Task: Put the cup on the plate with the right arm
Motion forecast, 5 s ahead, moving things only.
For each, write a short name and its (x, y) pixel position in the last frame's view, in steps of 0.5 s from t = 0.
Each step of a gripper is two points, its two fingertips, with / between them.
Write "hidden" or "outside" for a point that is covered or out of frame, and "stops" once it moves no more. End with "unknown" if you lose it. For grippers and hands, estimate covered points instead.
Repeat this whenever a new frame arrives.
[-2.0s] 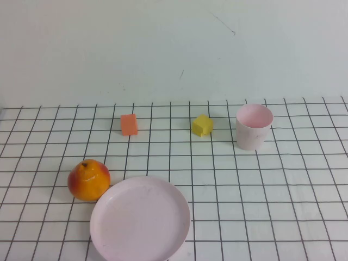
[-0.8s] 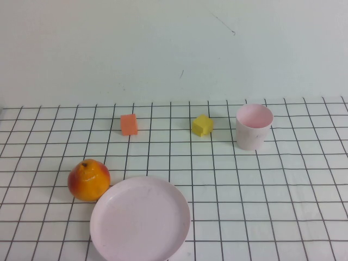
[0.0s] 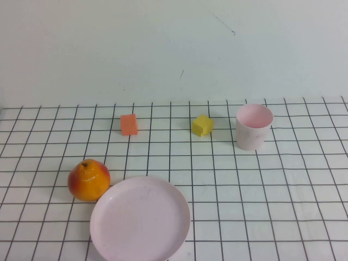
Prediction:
robot's right gripper: outside outside outside outside outside outside outside outside outside outside (275, 92)/(286, 83)

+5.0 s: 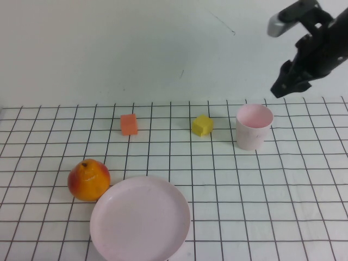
pink cup: (253, 127) (253, 127) (241, 120) (193, 142) (142, 197) (135, 205) stops
robot's right gripper: (275, 92)/(286, 83) (259, 115)/(272, 103) (251, 120)/(253, 119) (191, 131)/(192, 130) (137, 186)/(138, 183) (132, 188)/(136, 175) (150, 86)/(152, 83) (161, 49)/(161, 49) (164, 48)/(164, 48) outside (326, 30)/(326, 30)

